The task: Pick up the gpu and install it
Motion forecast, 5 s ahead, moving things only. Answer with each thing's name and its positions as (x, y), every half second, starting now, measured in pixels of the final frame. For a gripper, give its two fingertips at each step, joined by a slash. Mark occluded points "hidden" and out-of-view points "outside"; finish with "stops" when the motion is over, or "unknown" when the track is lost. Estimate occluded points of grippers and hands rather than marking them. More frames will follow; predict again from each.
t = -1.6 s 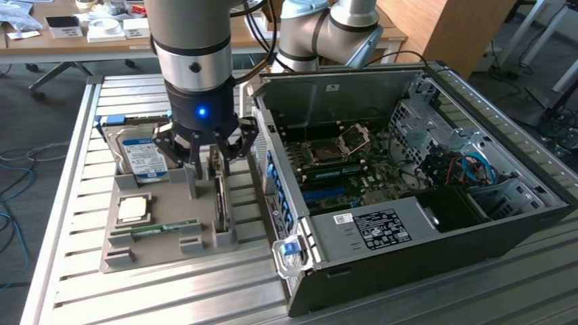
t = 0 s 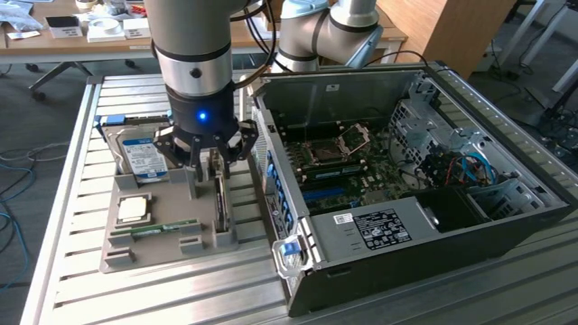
gripper: (226, 175)/(201, 178) (226, 176)/(201, 179) (226, 178)/(201, 180) (226, 179)/(202, 182) (228, 179)/(204, 182) (228, 180)/(204, 182) (228, 183)/(205, 185) (229, 185)/(205, 187) (229, 187)/(206, 190) (229, 190)/(206, 193) (230, 193)/(207, 195)

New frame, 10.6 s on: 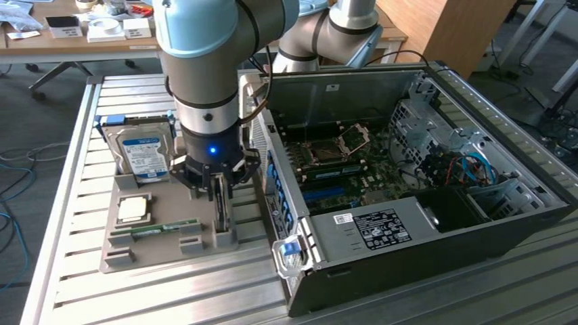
graphics card: (219, 191) (219, 191) (220, 191) (221, 191) (221, 191) (221, 191) (221, 191) (221, 191) (221, 190) (221, 186) (220, 180)
gripper: (229, 195)/(211, 197) (229, 195)/(211, 197) (228, 195)/(211, 197) (225, 196)/(215, 197) (225, 196)/(215, 197) (225, 196)/(215, 197) (225, 196)/(215, 197) (225, 196)/(215, 197) (225, 195)/(215, 196) (224, 189)/(214, 191) (224, 182)/(213, 183)

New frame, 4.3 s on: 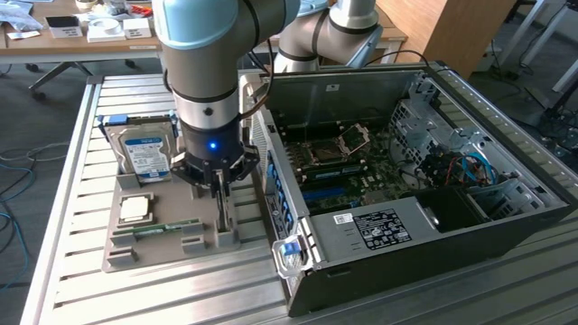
graphics card: (221, 189) (221, 182) (220, 175) (219, 166) (217, 157) (216, 146) (215, 135) (215, 123) (213, 111) (212, 104) (212, 101)
gripper: (225, 192)/(214, 193) (224, 185)/(214, 187) (223, 177)/(213, 178) (223, 167)/(212, 168) (222, 157)/(211, 159) (221, 147)/(209, 148) (221, 135)/(208, 136) (220, 123)/(207, 123) (219, 111)/(206, 112) (219, 105)/(205, 106) (219, 105)/(205, 106)

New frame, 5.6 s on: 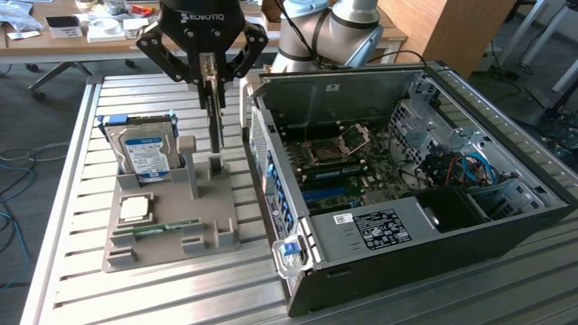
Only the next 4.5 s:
graphics card: (212, 101) (214, 101) (218, 101) (223, 100) (228, 100) (234, 100) (239, 99) (246, 99) (251, 98) (256, 97)
gripper: (219, 105)/(206, 105) (221, 105)/(207, 105) (224, 104)/(210, 105) (229, 104)/(215, 105) (234, 103)/(221, 104) (239, 103)/(226, 104) (245, 103)/(232, 103) (251, 102)/(238, 103) (255, 102)/(243, 102) (259, 101)/(246, 102)

